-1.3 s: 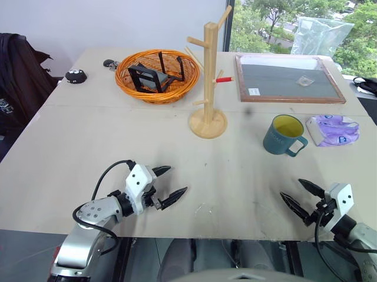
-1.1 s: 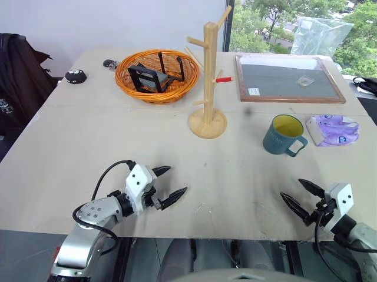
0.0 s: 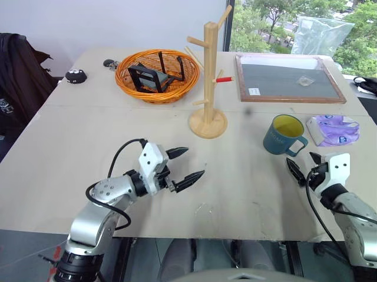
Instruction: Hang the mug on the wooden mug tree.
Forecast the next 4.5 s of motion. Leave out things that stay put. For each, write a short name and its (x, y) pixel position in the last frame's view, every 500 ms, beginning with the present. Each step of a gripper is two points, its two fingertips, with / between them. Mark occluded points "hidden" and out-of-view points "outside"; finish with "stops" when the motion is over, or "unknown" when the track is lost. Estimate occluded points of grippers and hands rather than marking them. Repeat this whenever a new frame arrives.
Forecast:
teal mug with yellow interior: (284, 135) (283, 133) (279, 138) (257, 110) (238, 98) (227, 95) (223, 102) (224, 105) (226, 108) (227, 109)
wooden mug tree: (209, 87) (208, 87) (207, 86) (208, 84) (208, 84) (208, 84) (210, 84) (215, 85) (221, 86) (224, 87)
left gripper: (189, 149)/(205, 170) (210, 140)/(223, 169) (205, 131)/(219, 160) (190, 111)/(209, 139) (183, 101)/(203, 127) (174, 95)/(198, 119) (169, 99)/(192, 118) (169, 121)/(191, 139) (170, 143)/(191, 160) (170, 156)/(190, 173)
right gripper: (286, 157)/(309, 152) (291, 143)/(304, 141) (294, 143)/(299, 139) (272, 100)/(275, 96) (251, 83)/(253, 78) (236, 78)/(239, 74) (234, 88)/(239, 78) (247, 119)/(254, 107) (260, 150)/(270, 136) (268, 169)/(279, 153)

